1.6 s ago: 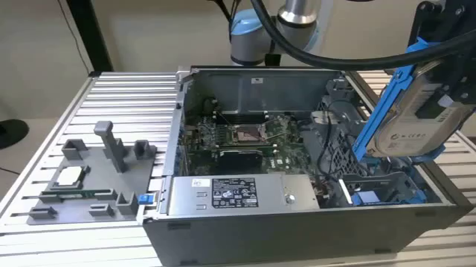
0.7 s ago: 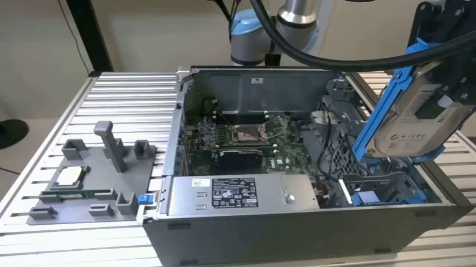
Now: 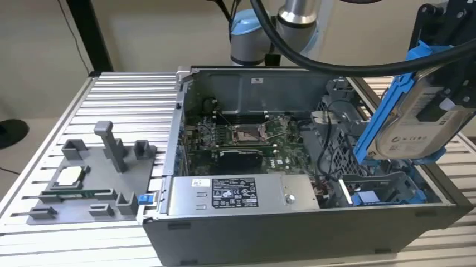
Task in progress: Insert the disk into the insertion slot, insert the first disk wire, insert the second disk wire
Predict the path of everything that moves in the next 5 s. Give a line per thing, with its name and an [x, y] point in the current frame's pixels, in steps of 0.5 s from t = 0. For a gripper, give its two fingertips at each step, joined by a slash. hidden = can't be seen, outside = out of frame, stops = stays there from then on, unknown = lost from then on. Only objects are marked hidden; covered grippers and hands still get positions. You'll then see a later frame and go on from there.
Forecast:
hard disk in blue caddy: [422, 111] [422, 116] [422, 121] [420, 126] [420, 128] [419, 129] [418, 130] [418, 131] [417, 132] stops
gripper: [420, 113]/[420, 113] [421, 119]/[421, 119] [420, 125]/[420, 125] [419, 128]/[419, 128] [417, 131]/[417, 131] [417, 131]/[417, 131] [417, 132]/[417, 132] [416, 132]/[416, 132] [416, 133]/[416, 133] [415, 134]/[415, 134] [413, 137]/[413, 137]

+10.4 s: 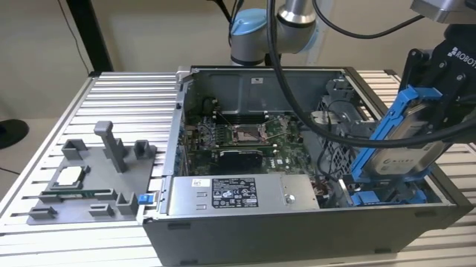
hard disk in blue caddy: [410, 140] [408, 142] [406, 144] [405, 145] [403, 148] [402, 151] [400, 154] [398, 156] [396, 159] [394, 162] [392, 165]
gripper: [408, 139]/[408, 139] [405, 142]/[405, 142] [403, 143]/[403, 143] [402, 145]/[402, 145] [401, 148]/[401, 148] [400, 151]/[400, 151] [399, 152]/[399, 152] [397, 155]/[397, 155] [395, 158]/[395, 158] [392, 162]/[392, 162] [389, 165]/[389, 165]

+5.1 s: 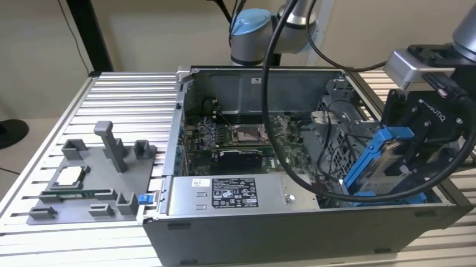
hard disk in blue caddy: [391, 165] [390, 167] [390, 167] [383, 175] [373, 188] [370, 192] stops
gripper: [388, 166]/[388, 166] [387, 168]/[387, 168] [387, 168]/[387, 168] [387, 168]/[387, 168] [378, 141]/[409, 187] [378, 141]/[409, 187] [378, 141]/[409, 187] [378, 141]/[409, 187] [379, 140]/[410, 186] [385, 130]/[419, 176] [386, 126]/[421, 172]

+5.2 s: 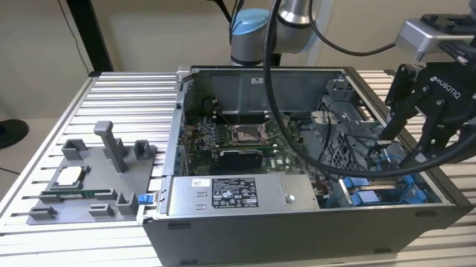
gripper: [385, 125]/[420, 171] [383, 123]/[418, 167] [380, 121]/[413, 165] [375, 118]/[406, 162] [374, 116]/[404, 161] [375, 118]/[406, 162] [375, 117]/[406, 162] [374, 118]/[404, 163] [373, 114]/[401, 159] [375, 116]/[404, 163] [374, 113]/[400, 160]

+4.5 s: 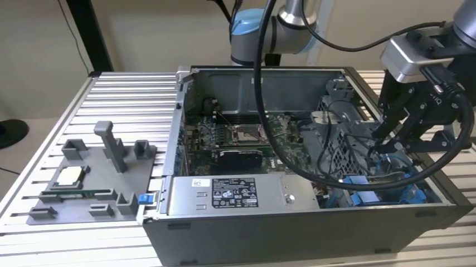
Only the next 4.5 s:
gripper: [375, 116]/[404, 163] [374, 113]/[400, 160] [380, 139]/[380, 139] [380, 140]/[380, 140] [380, 141]/[380, 141] [380, 141]/[380, 141] [373, 114]/[399, 162] [372, 116]/[398, 163] [379, 142]/[379, 142] [379, 143]/[379, 143]

